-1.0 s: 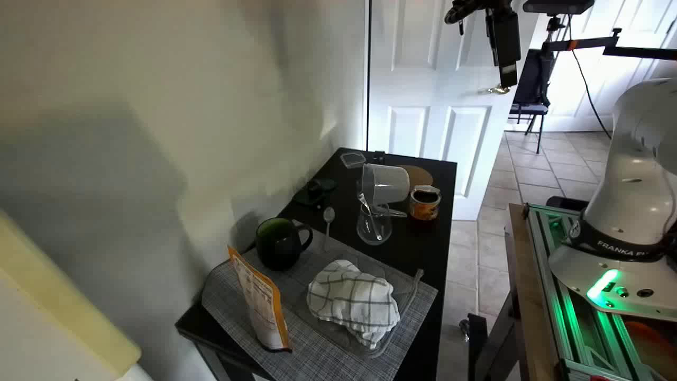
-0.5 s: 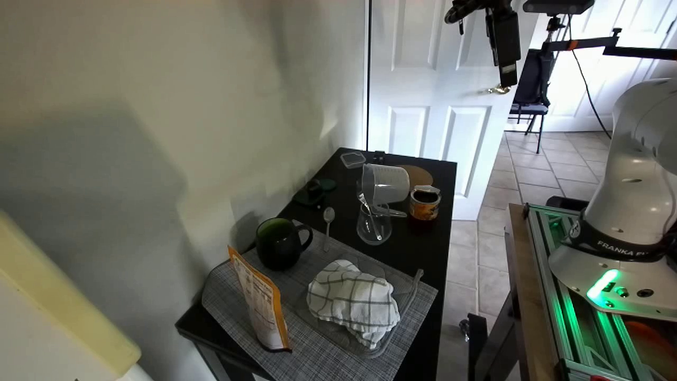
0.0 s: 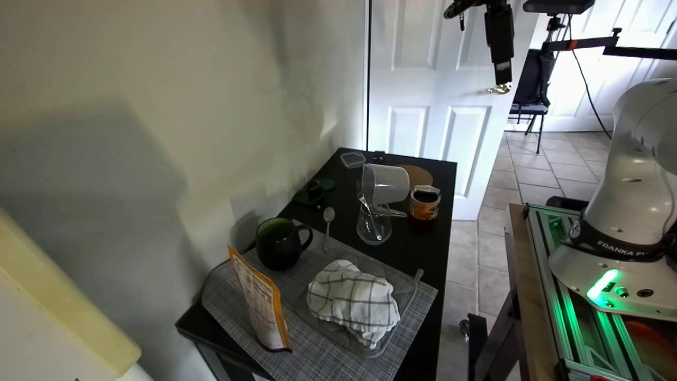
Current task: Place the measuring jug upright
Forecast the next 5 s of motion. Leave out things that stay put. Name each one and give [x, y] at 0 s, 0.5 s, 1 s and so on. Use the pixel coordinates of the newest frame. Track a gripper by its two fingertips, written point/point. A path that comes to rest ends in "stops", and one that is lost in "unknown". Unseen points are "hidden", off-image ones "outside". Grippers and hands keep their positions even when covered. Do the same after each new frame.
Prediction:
gripper: [500, 62]/[504, 83] [465, 45]/[448, 58] [442, 46]/[417, 64] [441, 81]/[421, 103] [436, 87]/[416, 109] [403, 143]/[378, 160] [386, 156]/[361, 171] [388, 161]/[364, 176] [400, 162]/[379, 181] [396, 166]/[387, 177] [389, 160]/[388, 161]

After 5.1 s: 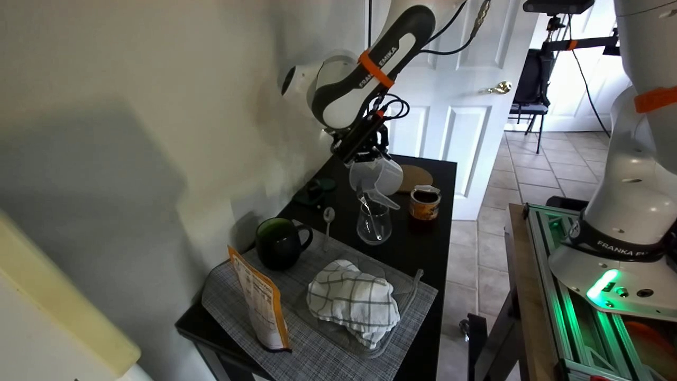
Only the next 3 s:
clear plastic measuring jug: [376, 178] [372, 173] [368, 169] [365, 169] [364, 174] [364, 172] [361, 181]
gripper: [388, 157]/[388, 158] [392, 145]/[391, 146] [396, 151]/[395, 151] [380, 165]/[379, 165] [385, 171]/[384, 171] [386, 167]/[385, 167] [382, 175]/[381, 175]

